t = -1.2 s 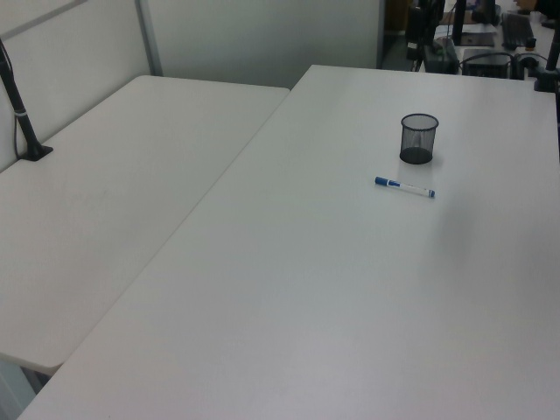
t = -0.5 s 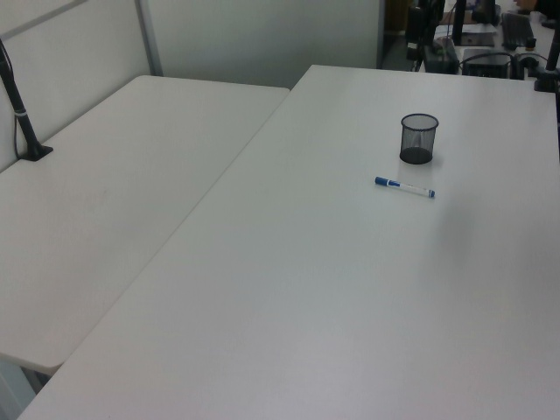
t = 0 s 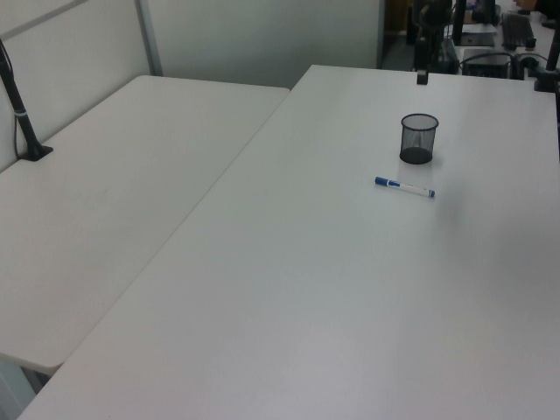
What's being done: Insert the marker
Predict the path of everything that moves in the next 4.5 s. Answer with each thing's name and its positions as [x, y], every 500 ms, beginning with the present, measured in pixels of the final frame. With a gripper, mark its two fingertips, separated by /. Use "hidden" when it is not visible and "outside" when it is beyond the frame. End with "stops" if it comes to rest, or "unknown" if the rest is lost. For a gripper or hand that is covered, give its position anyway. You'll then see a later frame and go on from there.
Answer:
blue and white marker: [404, 187] [404, 187] [404, 187] [401, 162] [402, 120] [409, 84] [410, 107] [415, 122] [415, 136] [415, 136]
gripper: [432, 67]/[422, 84] [409, 123]/[394, 140] [399, 160]/[384, 177] [381, 181]/[377, 184] [381, 97]/[376, 99] [390, 62]/[386, 64] [394, 87]/[391, 90] [400, 96]/[395, 100] [408, 70]/[389, 81] [417, 33]/[390, 40]

